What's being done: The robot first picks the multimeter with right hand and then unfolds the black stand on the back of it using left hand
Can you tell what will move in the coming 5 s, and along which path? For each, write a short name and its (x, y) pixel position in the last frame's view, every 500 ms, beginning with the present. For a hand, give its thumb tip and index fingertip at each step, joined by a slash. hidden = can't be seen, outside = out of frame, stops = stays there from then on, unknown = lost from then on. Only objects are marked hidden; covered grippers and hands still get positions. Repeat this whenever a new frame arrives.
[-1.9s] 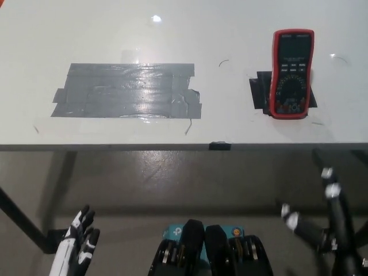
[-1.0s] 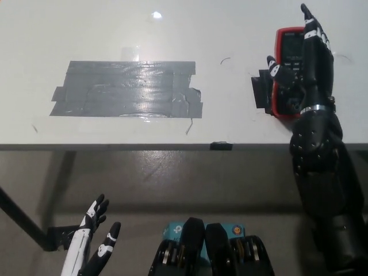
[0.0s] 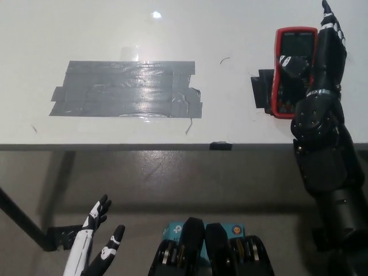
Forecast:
red multimeter: (294, 72) (294, 72) (294, 72) (293, 72) (293, 72) (295, 72) (294, 72) (283, 72) (278, 79) (271, 82) (269, 60)
left hand: (122, 227)/(106, 195) (129, 230)/(111, 196) (134, 232)/(115, 197) (134, 231)/(116, 195) (134, 230)/(116, 194) (134, 230)/(116, 193) (135, 228)/(116, 192) (134, 225)/(116, 188) (133, 221)/(117, 184) stops
right hand: (281, 57)/(324, 1) (270, 43)/(320, 0) (275, 49)/(319, 0) (275, 49)/(320, 0) (267, 56)/(311, 7) (269, 56)/(315, 10) (269, 54)/(315, 11) (278, 37)/(309, 33) (284, 45)/(312, 50) (291, 51)/(309, 66) (300, 36)/(305, 57)

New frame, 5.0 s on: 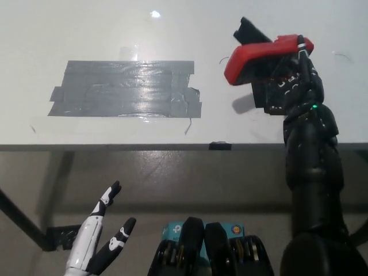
red multimeter: (269, 60) (260, 56) (249, 39) (241, 75) (242, 102) (239, 127) (241, 138) (248, 134) (252, 128) (252, 123) (253, 119)
left hand: (133, 219)/(118, 182) (136, 197)/(116, 149) (144, 153)/(137, 51) (164, 124)/(147, 8) (157, 114)/(135, 0) (172, 95)/(147, 0) (186, 94)/(162, 0) (204, 118)/(186, 7) (212, 133)/(200, 15) (211, 137)/(203, 18) (208, 134)/(201, 17)
right hand: (300, 36)/(305, 57) (297, 39)/(289, 54) (289, 13)/(270, 37) (280, 39)/(264, 49) (280, 63)/(263, 65) (277, 81)/(257, 72) (280, 87)/(257, 73) (289, 81)/(263, 69) (295, 74)/(266, 62) (296, 69)/(267, 56) (298, 67)/(268, 50)

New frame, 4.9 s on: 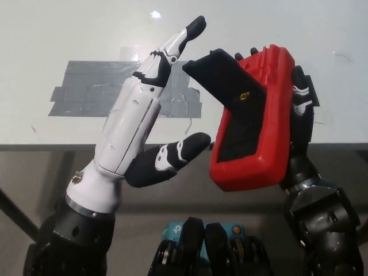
red multimeter: (253, 119) (254, 118) (255, 118) (255, 115) (257, 102) (258, 81) (264, 63) (277, 56) (298, 44) (308, 48) (312, 55)
left hand: (207, 136)/(202, 18) (210, 126)/(195, 14) (207, 126)/(196, 13) (198, 129)/(197, 13) (204, 136)/(203, 16) (223, 144)/(213, 24) (233, 176)/(228, 55) (246, 215)/(245, 83) (217, 213)/(214, 59) (198, 243)/(195, 90) (198, 254)/(194, 125)
right hand: (297, 67)/(268, 51) (299, 65)/(267, 47) (300, 64)/(268, 45) (301, 60)/(270, 42) (306, 48)/(275, 30) (309, 30)/(274, 17) (317, 11)/(276, 3) (329, 6)/(285, 0) (353, 4)/(308, 0) (355, 20)/(330, 30) (349, 26)/(339, 42)

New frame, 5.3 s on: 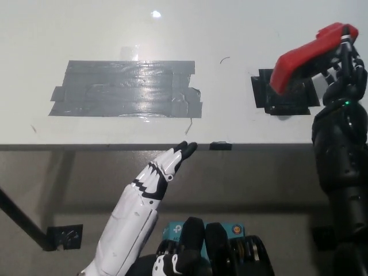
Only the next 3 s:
red multimeter: (313, 59) (291, 81) (279, 79) (256, 75) stops
left hand: (200, 257)/(195, 144) (203, 261)/(197, 153) (208, 267)/(199, 158) (207, 271)/(200, 161) (183, 239)/(180, 146) (127, 182)/(122, 129) (97, 186)/(101, 147)
right hand: (346, 27)/(343, 45) (306, 47)/(329, 54) (285, 40)/(329, 29) (293, 6)/(353, 0) (295, 16)/(366, 7) (303, 96)/(359, 53) (283, 157)/(322, 114)

